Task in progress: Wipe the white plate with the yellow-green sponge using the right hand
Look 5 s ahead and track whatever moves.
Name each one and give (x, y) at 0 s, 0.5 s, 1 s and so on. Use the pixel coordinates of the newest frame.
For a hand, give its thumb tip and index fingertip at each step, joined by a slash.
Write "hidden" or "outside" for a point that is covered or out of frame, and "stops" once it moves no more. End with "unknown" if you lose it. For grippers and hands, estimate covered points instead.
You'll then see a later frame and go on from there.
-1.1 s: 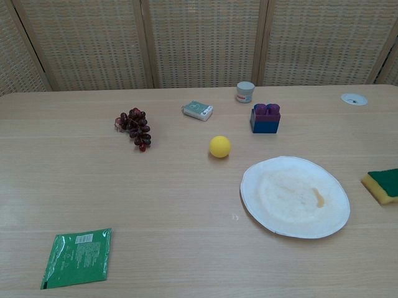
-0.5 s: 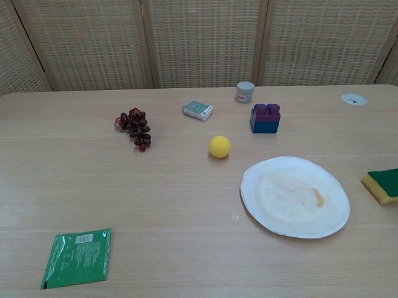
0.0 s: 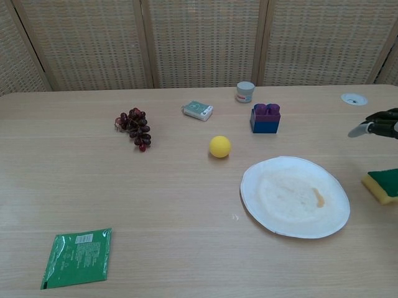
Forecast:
yellow-green sponge: (388, 186) (388, 186) (386, 177) (383, 163) (337, 161) (308, 181) (306, 196) (304, 197) (302, 192) (304, 190) (309, 199)
right robot hand: (397, 177)/(349, 135) (397, 196)/(352, 157) (391, 190)/(360, 157) (381, 176)/(362, 151) (330, 168)/(316, 137) (300, 186)/(289, 158) (297, 203)/(287, 176) (294, 205)/(285, 179) (291, 199)/(283, 172) (292, 197)/(285, 171) (297, 206)/(289, 183)

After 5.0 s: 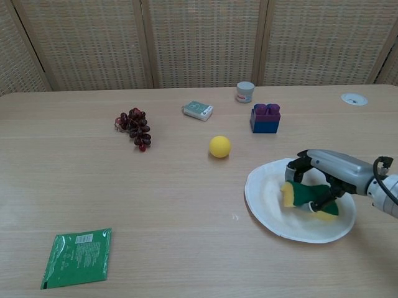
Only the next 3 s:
yellow-green sponge: (309, 199) (292, 181) (305, 196) (301, 177) (319, 138) (336, 160) (336, 161)
right robot hand: (297, 206)/(289, 183) (277, 186)/(274, 161) (291, 200)/(288, 176) (287, 178)/(283, 158) (308, 142)/(300, 117) (340, 161)/(317, 112) (348, 142)/(324, 78)

